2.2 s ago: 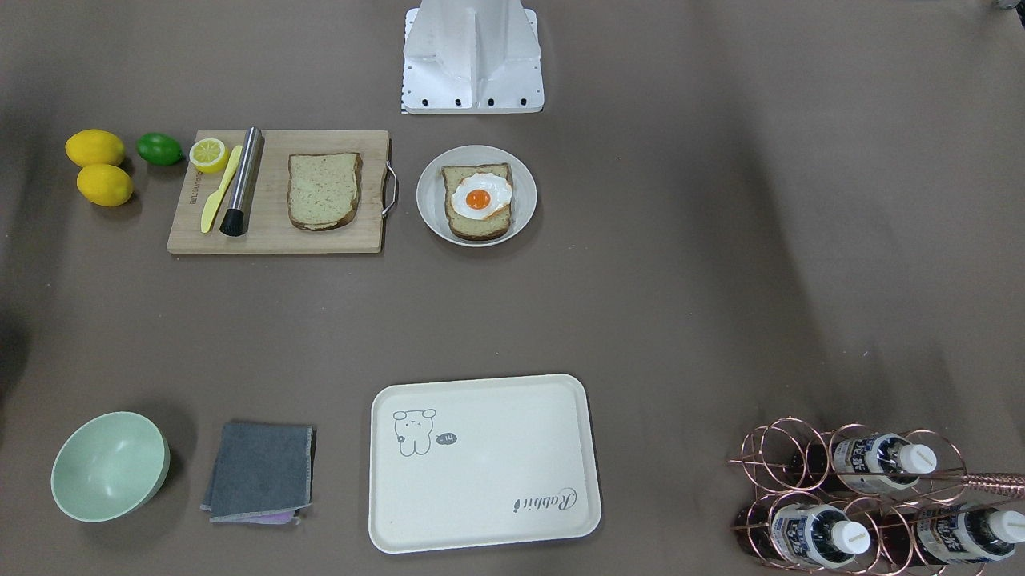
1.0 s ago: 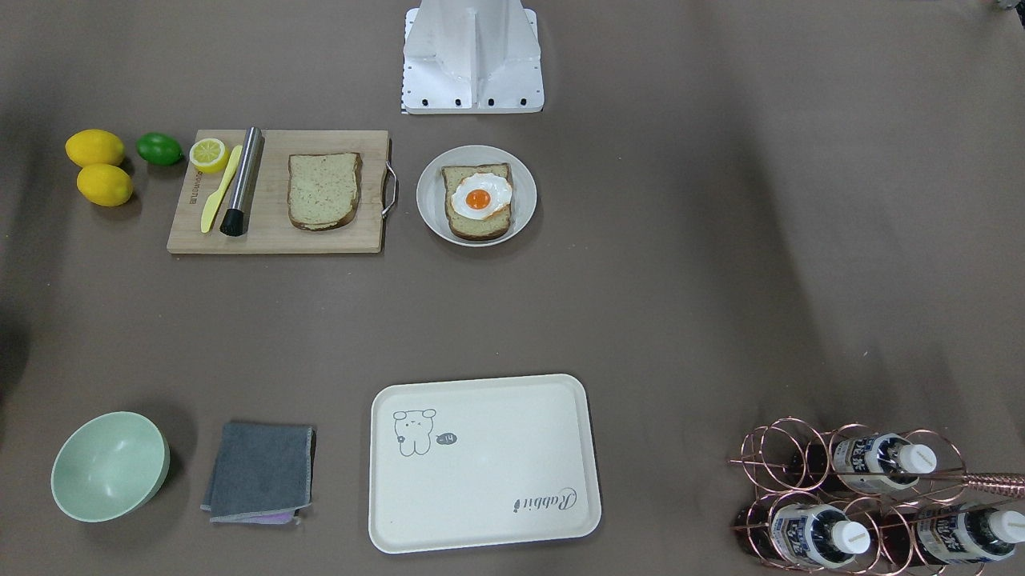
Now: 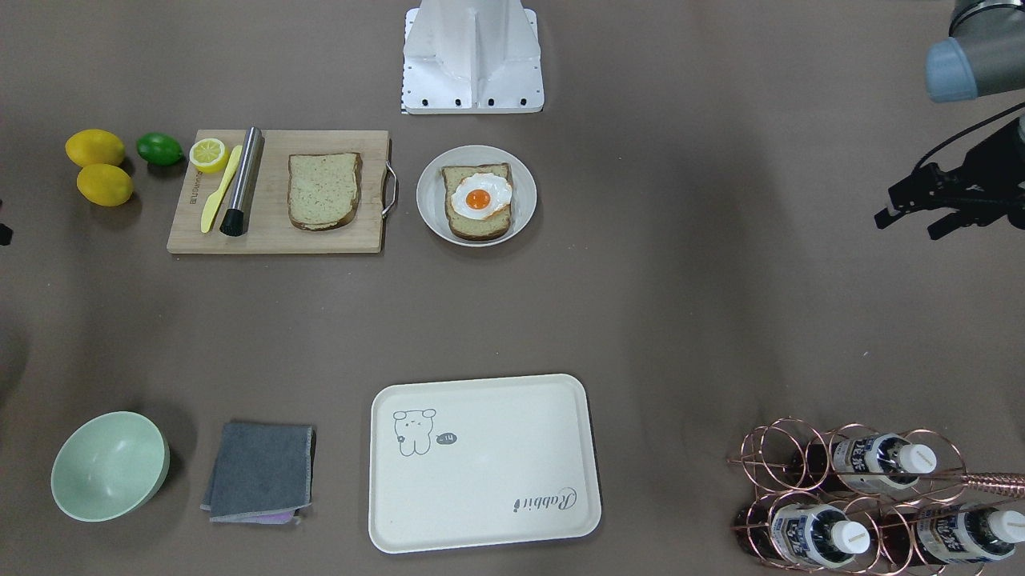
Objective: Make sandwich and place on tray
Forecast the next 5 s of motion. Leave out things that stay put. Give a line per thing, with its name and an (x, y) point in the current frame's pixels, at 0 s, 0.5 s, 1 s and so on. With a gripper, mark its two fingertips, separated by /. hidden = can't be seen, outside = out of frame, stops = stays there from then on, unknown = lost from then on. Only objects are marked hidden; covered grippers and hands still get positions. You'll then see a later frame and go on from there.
robot's left gripper: (929, 236)/(879, 225) (796, 248)/(747, 233) (666, 243)/(620, 228) (637, 235)/(591, 219) (627, 236)/(580, 218) (623, 253)/(572, 229) (617, 235)/(567, 213) (619, 247)/(569, 230) (586, 239)/(537, 216) (578, 234)/(529, 210) (593, 246)/(543, 220)
robot's right gripper: (6, 239)/outside (177, 228)/(119, 245) (274, 209)/(221, 226) (323, 188)/(273, 204) (336, 178)/(287, 195) (326, 189)/(275, 208) (311, 184)/(260, 203) (300, 190)/(250, 203) (296, 189)/(248, 202) (288, 189)/(242, 201) (308, 191)/(262, 202)

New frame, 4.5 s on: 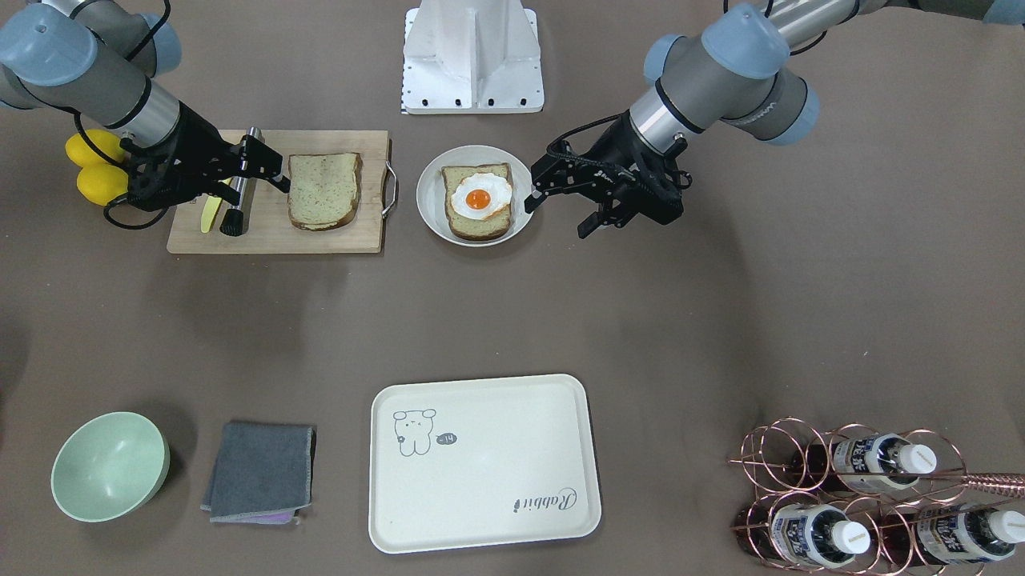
plain bread slice: (323, 190) (323, 190) (323, 190) (323, 190) (329, 190) (334, 190) (357, 193) (394, 198) (429, 201) (463, 200) (481, 202)
robot's left gripper: (577, 234)/(528, 210) (593, 246)/(543, 220) (596, 248)/(545, 222) (596, 248)/(546, 221) (595, 248)/(544, 221) (594, 248)/(544, 220) (596, 249)/(546, 221) (598, 250)/(547, 223) (600, 252)/(549, 225) (604, 257)/(553, 231) (605, 258)/(554, 232)
robot's right gripper: (287, 189)/(241, 201) (307, 191)/(261, 202) (317, 187)/(278, 197) (321, 182)/(284, 192) (314, 185)/(293, 190) (309, 186)/(305, 187) (309, 183)/(306, 185) (356, 194)/(354, 195) (424, 194)/(422, 195) (454, 196)/(451, 196) (453, 199)/(450, 200)

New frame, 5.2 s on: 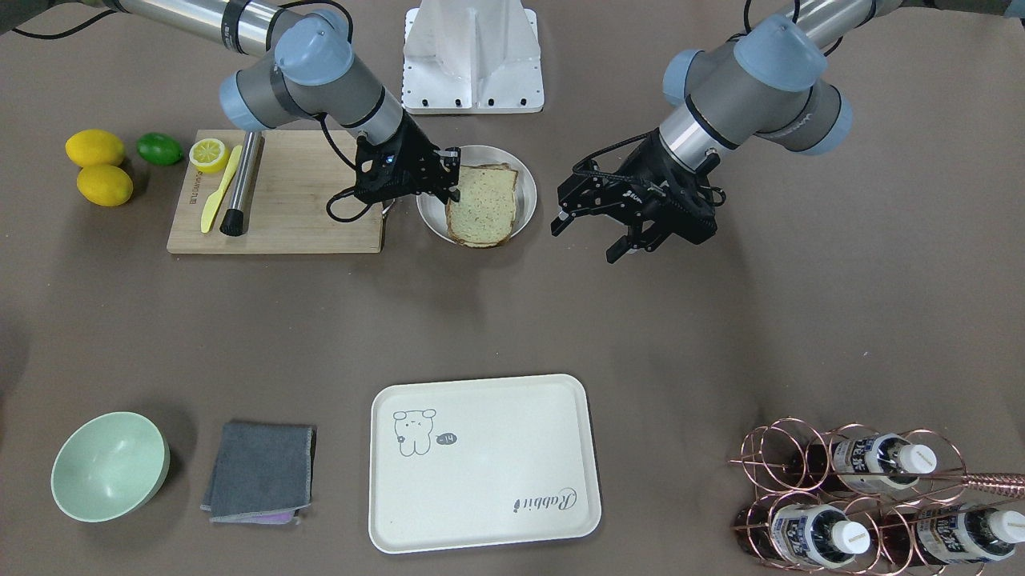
plain bread slice: (481, 205) (481, 205) (481, 205) (481, 205) (481, 205) (476, 193) (472, 190) (471, 212) (470, 234) (461, 297) (459, 403)
round white plate: (476, 195) (476, 195) (476, 195) (476, 195) (476, 195) (473, 190) (470, 192) (467, 211) (465, 230) (454, 291) (451, 396)
bread slice with dark crust: (477, 202) (477, 202) (477, 202) (477, 202) (477, 202) (473, 195) (468, 195) (465, 214) (462, 232) (451, 293) (447, 395)
robot's left gripper: (605, 258)/(554, 232) (596, 250)/(546, 227) (570, 237)/(524, 218) (555, 221)/(521, 208) (548, 210)/(521, 199) (536, 200)/(517, 193) (523, 194)/(521, 193) (523, 195)/(521, 195) (529, 213)/(527, 212) (510, 277)/(508, 278) (508, 369)/(506, 370)
robot's right gripper: (458, 196)/(445, 199) (453, 181)/(406, 191) (367, 215)/(314, 220) (334, 220)/(280, 225) (333, 213)/(280, 218) (333, 212)/(280, 216) (326, 207)/(273, 211) (319, 201)/(266, 206) (312, 185)/(260, 191) (309, 176)/(258, 183) (309, 176)/(258, 182)

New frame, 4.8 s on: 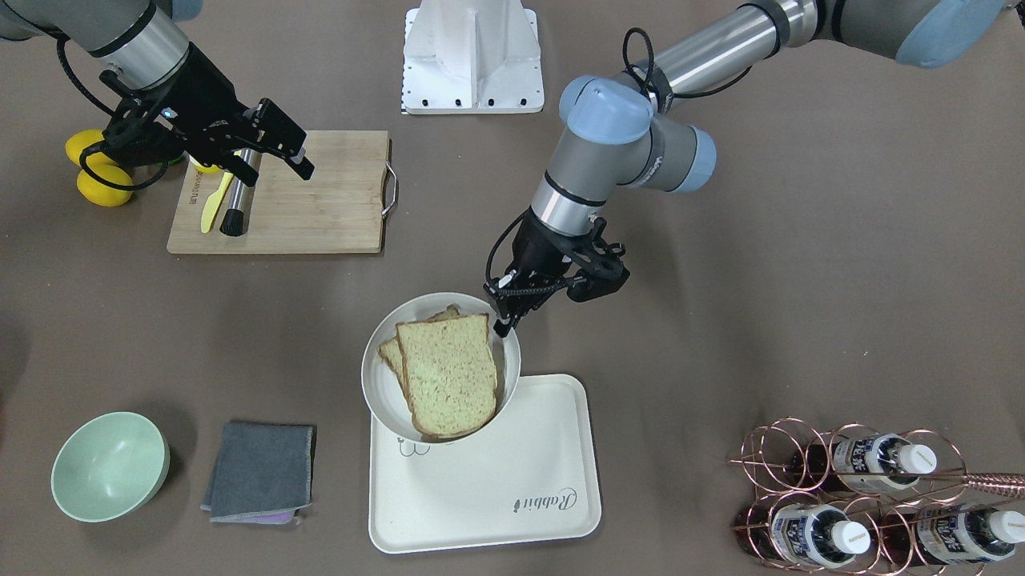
plain bread slice: (448, 376) (472, 437) (493, 477) (497, 478) (486, 462) stops
round white plate: (440, 368) (465, 430) (484, 470) (490, 471) (476, 454) stops
bread slice with dark crust: (437, 370) (460, 426) (479, 463) (483, 463) (470, 448) stops
robot's left gripper: (503, 333)/(501, 334) (521, 400)/(519, 401) (549, 430)/(547, 431) (550, 428)/(548, 430) (531, 407)/(527, 409) (572, 406)/(533, 426) (640, 406)/(596, 430) (810, 359)/(753, 364) (989, 313)/(923, 310) outside outside
robot's right gripper: (309, 176)/(258, 182) (310, 176)/(259, 182) (313, 176)/(262, 182) (315, 177)/(264, 184) (315, 178)/(264, 185) (316, 177)/(264, 184) (298, 191)/(245, 197) (175, 255)/(113, 264) outside outside outside

